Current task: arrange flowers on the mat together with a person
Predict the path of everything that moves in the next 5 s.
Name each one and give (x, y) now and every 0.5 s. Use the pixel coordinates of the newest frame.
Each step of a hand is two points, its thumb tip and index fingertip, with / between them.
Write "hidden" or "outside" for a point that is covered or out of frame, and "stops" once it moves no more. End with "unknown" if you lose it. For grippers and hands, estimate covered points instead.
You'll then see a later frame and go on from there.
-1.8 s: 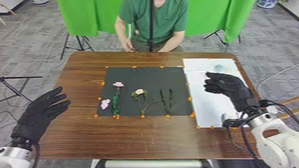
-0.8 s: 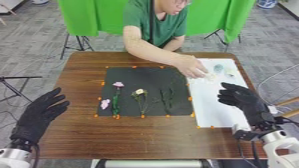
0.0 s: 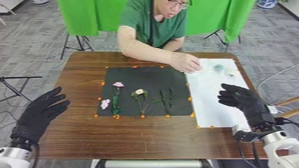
white daisy with yellow centre: (199, 68) (151, 94) (152, 92) stops
right black-gloved robot hand: (219, 101)/(222, 85) (221, 100)/(223, 84) (219, 99)/(222, 83) (219, 97)/(221, 81) (222, 85)/(223, 70) (226, 80)/(228, 67) (228, 79)/(233, 66) (230, 79)/(235, 67) stops
human hand on the left: (199, 69)/(201, 67) (149, 91)/(154, 90) (142, 80)/(148, 78) (138, 50)/(138, 53) (146, 49)/(146, 51) stops

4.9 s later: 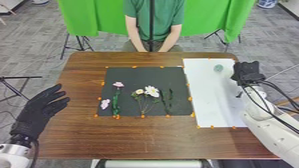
white ruffled flower head: (230, 72) (229, 70) (188, 69) (176, 74) (164, 80) (164, 82) (166, 83) stops
right black-gloved robot hand: (231, 77)/(234, 67) (231, 77)/(234, 66) (193, 75)/(192, 63) (181, 78)/(178, 67) (168, 82)/(164, 72) (167, 83)/(163, 73) (168, 83)/(166, 72) (185, 73)/(182, 63) (205, 69)/(203, 57) (225, 85)/(229, 70) (225, 95)/(229, 81)
human hand on the left: (147, 50)/(148, 53) (147, 50)/(148, 53) (147, 50)/(148, 53) (147, 50)/(148, 53) (147, 50)/(148, 53) (147, 50)/(148, 53) (147, 50)/(148, 53) (148, 50)/(148, 52) (149, 49)/(149, 52) (165, 45)/(166, 46) (199, 49)/(204, 48)

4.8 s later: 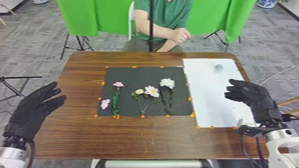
round pale blue flower head: (219, 69) (219, 69) (214, 70) hidden hidden (176, 103) stops
right black-gloved robot hand: (225, 96)/(229, 81) (225, 95)/(229, 80) (222, 96)/(227, 81) (220, 95)/(225, 81) (219, 94)/(224, 80) (218, 93)/(223, 79) (216, 92)/(220, 77) (215, 92)/(220, 77) (213, 93)/(217, 78) (211, 93)/(215, 78) (202, 92)/(210, 76)
human hand on the left: (188, 37)/(191, 37) (216, 67)/(223, 65) (214, 73)/(220, 72) (184, 94)/(190, 96) (189, 73)/(194, 73) (203, 41)/(208, 37) (149, 50)/(149, 53) (144, 51)/(146, 54) stops
human hand on the right: (156, 51)/(154, 54) (154, 51)/(152, 53) (153, 50)/(151, 53) (153, 50)/(151, 53) (153, 50)/(152, 53) (154, 51)/(152, 53) (156, 51)/(155, 53) (157, 51)/(156, 54) (173, 49)/(167, 53) (188, 46)/(179, 52) (163, 49)/(159, 53)

